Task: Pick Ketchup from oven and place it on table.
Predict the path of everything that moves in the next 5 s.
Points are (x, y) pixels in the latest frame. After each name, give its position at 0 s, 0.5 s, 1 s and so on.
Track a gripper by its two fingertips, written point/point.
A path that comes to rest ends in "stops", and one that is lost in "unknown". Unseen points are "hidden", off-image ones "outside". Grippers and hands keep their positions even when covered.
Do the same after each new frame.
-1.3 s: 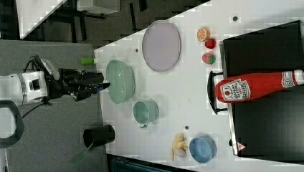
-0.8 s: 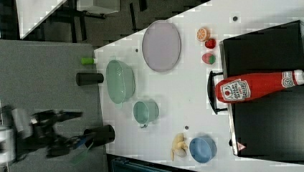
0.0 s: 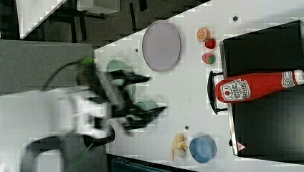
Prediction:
red ketchup bottle: (257, 87) (257, 87) (258, 87) (259, 88) (257, 87) (234, 82) (184, 72) (123, 60) (144, 70) (169, 81) (192, 97)
black robot gripper: (151, 78)/(167, 107) (208, 75)/(220, 109) (228, 75)/(236, 107) (232, 76)/(238, 103) (232, 77)/(236, 100) (211, 75)/(219, 98) (172, 73)/(179, 88) (126, 71)/(132, 76) (146, 80)/(152, 85) (169, 89)/(175, 95) (189, 105)/(196, 110)

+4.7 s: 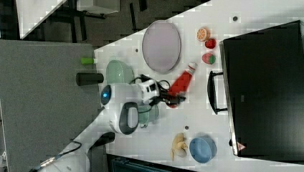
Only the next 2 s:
red ketchup bottle: (181, 86) (193, 98) (191, 97) (189, 95) (187, 94)
black robot gripper: (179, 93)/(186, 99) (177, 103)/(185, 111) (141, 95)/(151, 108) (105, 87)/(117, 104) (80, 81)/(94, 102)

